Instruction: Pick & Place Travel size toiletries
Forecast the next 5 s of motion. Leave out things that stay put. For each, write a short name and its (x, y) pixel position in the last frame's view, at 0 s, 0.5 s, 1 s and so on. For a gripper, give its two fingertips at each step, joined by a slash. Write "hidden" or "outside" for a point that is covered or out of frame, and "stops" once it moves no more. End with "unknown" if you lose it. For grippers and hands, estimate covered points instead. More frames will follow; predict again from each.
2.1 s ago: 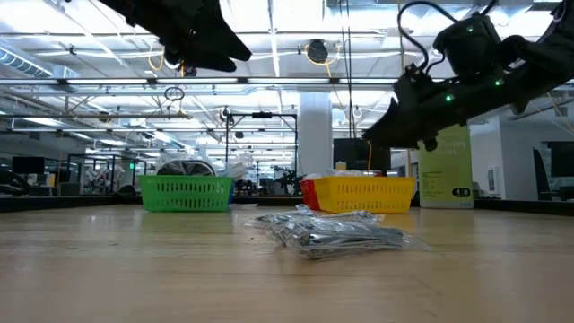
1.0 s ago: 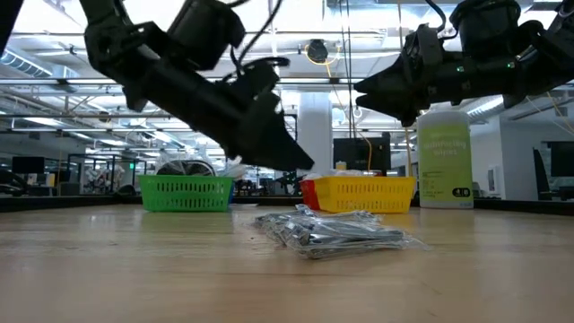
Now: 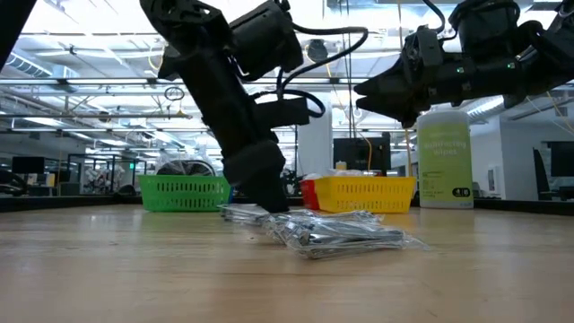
small wrapped metal tongs: (251, 214) (236, 215) (235, 216) (235, 215) (236, 191) (256, 124) (280, 98) (281, 98) (283, 97) (285, 96) (305, 111)
robot's left gripper: (274, 208)/(277, 223) (260, 155)/(255, 164) (235, 215)/(215, 227) (223, 231)/(212, 236) (243, 222)/(241, 223) (273, 115)/(273, 118) (285, 98)/(285, 101) (287, 96)/(287, 100) (291, 94)/(292, 97) (294, 94)/(294, 97) (314, 68)/(323, 69)
robot's right gripper: (356, 90)/(358, 103) (356, 92)/(358, 105) (356, 92)/(358, 104) (356, 92)/(358, 105) (356, 92)/(358, 105) (356, 95)/(360, 108) (329, 90)/(333, 105) (302, 87)/(305, 104) (301, 87)/(302, 95) (302, 92)/(302, 94) (303, 97)/(303, 98)

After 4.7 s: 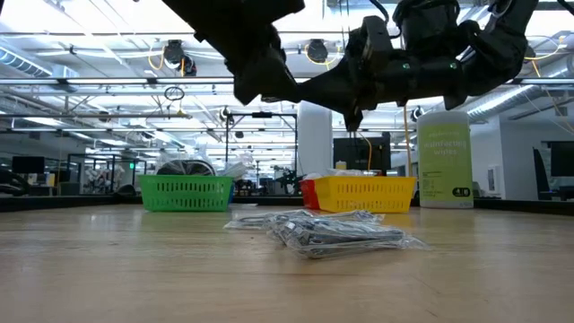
small wrapped metal tongs: (286, 96) (317, 120) (349, 144) (370, 167) hidden hidden hidden hidden hidden hidden hidden
wrapped metal tongs: (267, 220) (267, 220) (267, 220) (267, 220) (267, 220) (267, 220) (267, 220) (267, 220) (267, 220) (274, 219) (263, 135)
flat steel tongs: (343, 218) (343, 218) (343, 218) (343, 218) (343, 218) (343, 218) (343, 218) (343, 218) (343, 218) (355, 217) (357, 217)
slim metal tongs: (348, 219) (348, 219) (348, 219) (348, 219) (348, 219) (348, 219) (348, 219) (348, 219) (348, 219) (361, 218) (362, 218)
robot's left gripper: (300, 91)/(303, 98) (307, 45)/(315, 35) (222, 31)/(227, 19) (201, 86)/(211, 75) (213, 81)/(222, 66) (231, 79)/(234, 59) (283, 139)/(276, 130) (271, 221)/(258, 224) (269, 224)/(257, 230) (256, 232)/(255, 233) (263, 125)/(262, 126)
robot's right gripper: (302, 91)/(302, 93) (306, 107)/(306, 109) (357, 135)/(358, 135) (377, 160)/(379, 160) (371, 155)/(378, 157) (360, 138)/(370, 143) (358, 135)/(365, 141) (357, 135)/(365, 141) (357, 134)/(365, 141) (357, 134)/(365, 141) (350, 120)/(357, 129)

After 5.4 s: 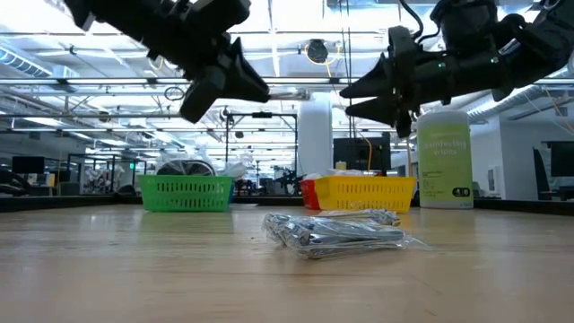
wrapped metal tongs: (275, 95) (277, 92) (278, 94) (278, 96) (279, 96) (281, 107) (319, 128) (366, 151) hidden hidden hidden
robot's left gripper: (270, 94)/(270, 95) (272, 90)/(272, 91) (271, 93)/(271, 94) (268, 94)/(268, 96) (269, 92)/(269, 95) (274, 77)/(276, 82) (256, 64)/(265, 59) (205, 54)/(212, 47) (201, 81)/(208, 70) (208, 76)/(214, 63) (229, 90)/(234, 74)
robot's right gripper: (344, 96)/(348, 111) (310, 82)/(315, 107) (287, 81)/(290, 105) (288, 84)/(289, 97) (289, 89)/(289, 94) (290, 100)/(291, 104) (314, 126)/(316, 129) (373, 143)/(376, 144) (380, 147)/(384, 150) (370, 141)/(378, 148) (359, 111)/(364, 121)

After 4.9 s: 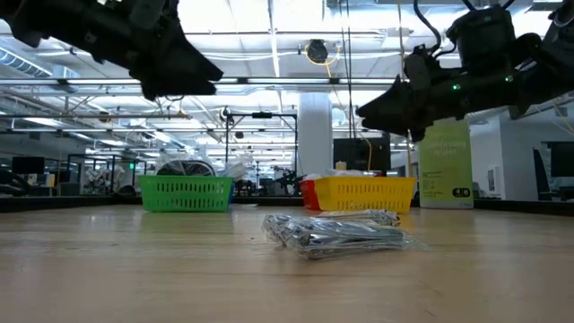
flat steel tongs: (357, 217) (357, 217) (358, 217) (363, 216) (364, 216) (367, 216) (367, 217) (368, 218) (369, 218) (373, 219) (367, 216)
slim metal tongs: (362, 218) (362, 218) (364, 218) (371, 217) (372, 217) stops
robot's left gripper: (219, 88)/(225, 75) (298, 128)/(299, 123) (347, 206)/(344, 216) (348, 199)/(349, 212) (345, 206)/(346, 216) (317, 245)/(308, 249) (347, 215)/(343, 223) (354, 207)/(351, 215) (355, 209)/(353, 215) (350, 237)/(349, 244) (341, 227)/(341, 227)

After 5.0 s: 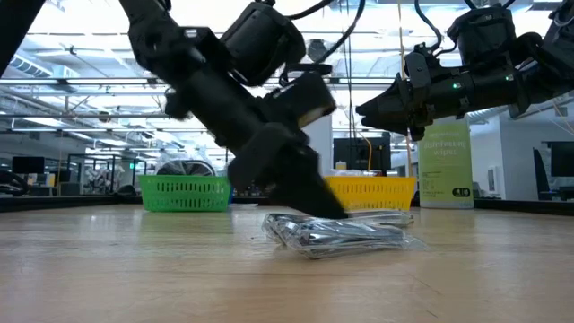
flat steel tongs: (367, 216) (298, 116) (289, 112) (292, 115) (294, 120) (293, 122) (294, 123) (298, 123) (323, 133) (361, 150) (366, 156)
robot's left gripper: (341, 227)/(341, 227) (294, 117)/(294, 117) (285, 110)/(285, 110) (286, 114)/(286, 114) (290, 119)/(290, 119) (289, 120)/(289, 120) (290, 121)/(290, 121) (299, 111)/(305, 111) (261, 36)/(266, 24) (229, 79)/(237, 75) (240, 96)/(249, 92)
robot's right gripper: (359, 111)/(364, 121) (355, 100)/(358, 114) (330, 88)/(331, 101) (312, 110)/(314, 114) (305, 116)/(309, 116) (309, 124)/(311, 123) (309, 122)/(309, 121) (308, 121)/(309, 120) (332, 125)/(333, 125) (375, 151)/(377, 152) (379, 157)/(381, 157)

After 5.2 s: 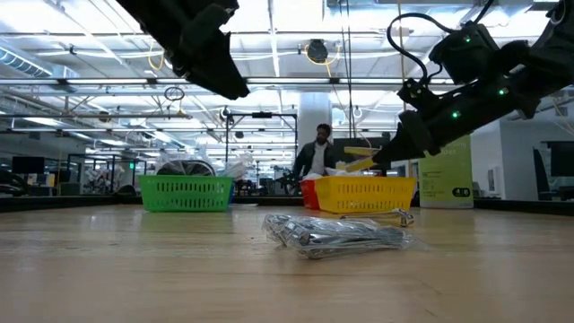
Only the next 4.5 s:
flat steel tongs: (368, 158) (377, 172) hidden hidden hidden hidden hidden hidden hidden hidden
robot's left gripper: (240, 97)/(250, 94) (240, 97)/(250, 94) (240, 97)/(250, 94) (241, 98)/(251, 93) (324, 89)/(338, 79) (359, 179)/(370, 183) (381, 185)/(391, 189) (362, 220)/(365, 227) (351, 238)/(351, 242) (354, 239)/(354, 242)
robot's right gripper: (379, 157)/(381, 157) (376, 153)/(381, 155) (365, 132)/(372, 137) (359, 119)/(365, 126) (359, 117)/(365, 124) (358, 113)/(363, 121) stops

